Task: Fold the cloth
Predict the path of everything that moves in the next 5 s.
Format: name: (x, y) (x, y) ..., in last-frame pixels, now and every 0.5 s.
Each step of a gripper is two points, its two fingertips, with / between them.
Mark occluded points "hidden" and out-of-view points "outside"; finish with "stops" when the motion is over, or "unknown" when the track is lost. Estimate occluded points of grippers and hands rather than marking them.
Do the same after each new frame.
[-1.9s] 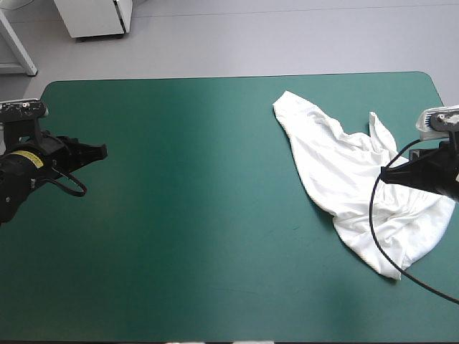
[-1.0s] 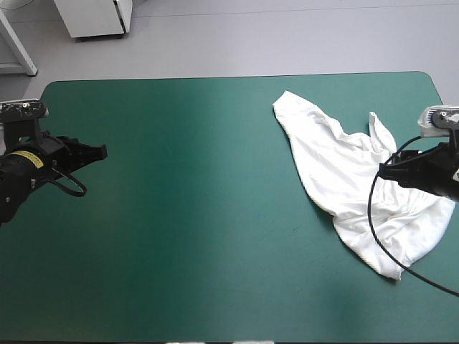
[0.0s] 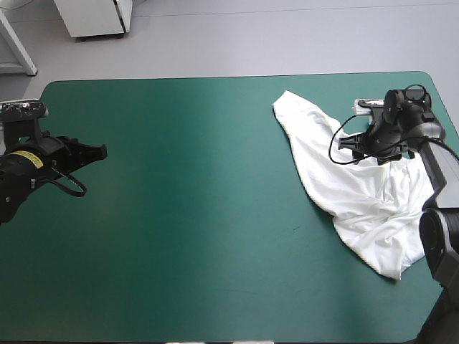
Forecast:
white T-shirt: (370, 186) (370, 186) (322, 194) (273, 202) (225, 219) (227, 222) stops
left gripper: (63, 140)/(72, 141) (64, 136)/(72, 137) (64, 135)/(72, 137) (64, 135)/(72, 136) (64, 135)/(72, 136) (64, 135)/(72, 136) (59, 149)/(75, 151) (76, 170)/(97, 176) (104, 183)/(122, 190) (124, 190)/(138, 194) (132, 187)/(136, 188)
right gripper: (357, 162)/(381, 164) (364, 174)/(381, 175) (302, 189)/(313, 190) (238, 203)/(245, 205) (181, 231)/(185, 233) (173, 210)/(184, 210) (221, 165)/(238, 160) (291, 167)/(311, 162) (318, 196)/(338, 193) (324, 208)/(345, 205) (319, 223)/(339, 220)

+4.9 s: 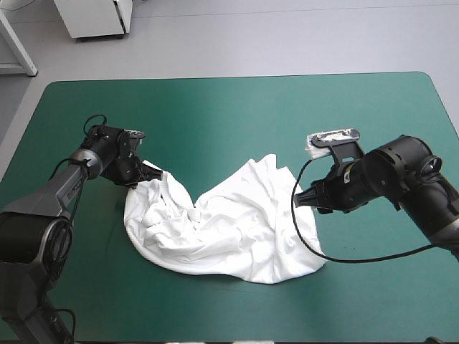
white T-shirt: (228, 223) (228, 223) (227, 223) (226, 205) (243, 142) (243, 140) (242, 164) (246, 186) stops
left gripper: (132, 187)/(136, 188) (132, 187)/(136, 188) (132, 187)/(136, 188) (130, 162)/(134, 164) (94, 69)/(99, 71) (63, 31)/(69, 34) (93, 69)/(98, 71) (148, 127)/(152, 129) (159, 128)/(166, 130) (155, 120)/(169, 122) (152, 115)/(168, 117)
right gripper: (322, 212)/(343, 209) (309, 256)/(329, 253) (306, 258)/(314, 257) (313, 202)/(317, 201) (350, 83)/(356, 82) (360, 44)/(366, 43) (343, 77)/(349, 76) (323, 125)/(327, 125) (322, 125)/(330, 126) (316, 122)/(334, 124) (323, 113)/(343, 116)

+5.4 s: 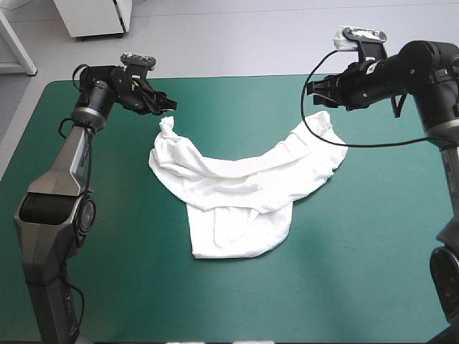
white T-shirt: (248, 186) (248, 186) (248, 186) (248, 186) (248, 186) (247, 181) (242, 160) (237, 140) (237, 122) (245, 111) (233, 119)
left gripper: (151, 112)/(166, 113) (157, 126)/(171, 127) (162, 136)/(175, 136) (167, 136)/(174, 136) (170, 135)/(174, 136) (170, 125)/(173, 126) (163, 91)/(167, 92) (157, 57)/(161, 59) (134, 25)/(139, 26) (77, 0)/(83, 0) outside
right gripper: (329, 105)/(351, 108) (277, 170)/(297, 167) (232, 227)/(248, 223) (215, 247)/(229, 243) (205, 261)/(215, 257) (209, 253)/(213, 251) (223, 209)/(228, 207) (238, 165)/(243, 163) (270, 105)/(276, 103) (348, 13)/(355, 10) (371, 0)/(378, 0)

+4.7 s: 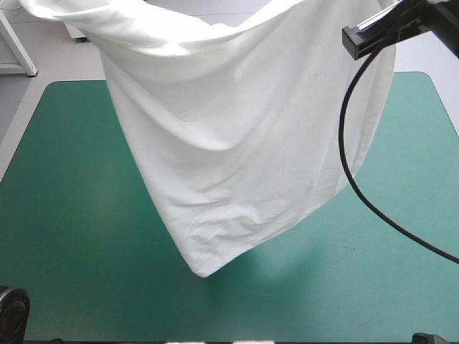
white T-shirt: (233, 111) (233, 126) (265, 153) (271, 169) stops
left gripper: outside outside (170, 26)/(174, 27) (184, 72)/(188, 73) (192, 98)/(196, 96) (183, 92)/(194, 85) (182, 105)/(197, 105) (177, 163)/(192, 166) (173, 224)/(189, 228) (174, 257)/(189, 261) (179, 259)/(188, 262)
right gripper: (384, 0)/(391, 0) (360, 0)/(368, 0) (329, 57)/(334, 57) (328, 98)/(332, 98) (323, 115)/(331, 116) (326, 92)/(342, 93) (337, 108)/(358, 110) (351, 133)/(374, 136) (357, 145)/(381, 148) (360, 149)/(384, 153) (361, 149)/(386, 154)

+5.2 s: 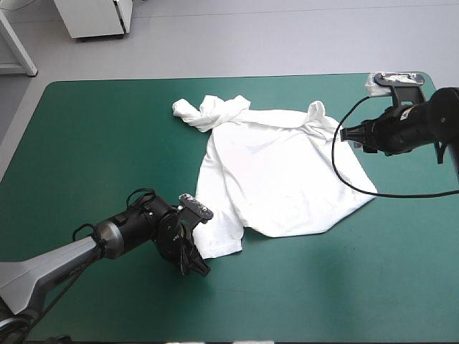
white T-shirt: (271, 172) (271, 172) (271, 172) (271, 172) (272, 170) (274, 141) (248, 100) (232, 105) (256, 159) (270, 185) (275, 192)
left gripper: (182, 258)/(186, 260) (183, 259)/(186, 260) (183, 259)/(186, 260) (183, 258)/(186, 260) (187, 227)/(190, 230) (157, 129)/(161, 131) (115, 38)/(120, 41) outside (70, 0)/(77, 0) (119, 52)/(125, 53) (179, 115)/(183, 117)
right gripper: (362, 150)/(387, 154) (362, 154)/(386, 156) (343, 151)/(364, 151) (329, 132)/(347, 133) (334, 133)/(340, 133) (351, 87)/(356, 87) (384, 34)/(390, 34) (416, 0)/(423, 0) (421, 0)/(428, 0) (383, 49)/(389, 49) (333, 109)/(340, 110)

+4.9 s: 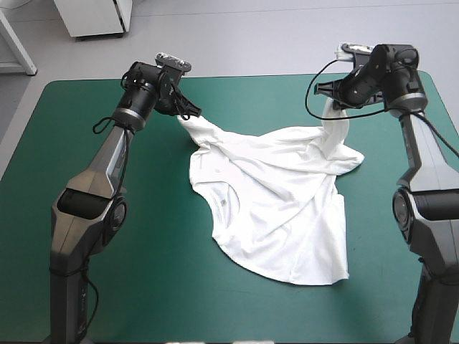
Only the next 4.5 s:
left gripper: (178, 115)/(181, 116) (181, 117)/(189, 119) (175, 110)/(186, 112) (163, 109)/(177, 110) (155, 123)/(170, 122) (168, 126)/(182, 122) (176, 129)/(191, 124) (181, 129)/(195, 124) (185, 129)/(198, 124) (197, 141)/(207, 137)
right gripper: (335, 108)/(339, 108) (328, 113)/(341, 115) (334, 109)/(352, 111) (346, 130)/(367, 133) (356, 192)/(378, 196) (353, 257)/(376, 256) (343, 277)/(363, 272) (331, 286)/(347, 283) (335, 283)/(339, 282) (323, 276)/(328, 275)

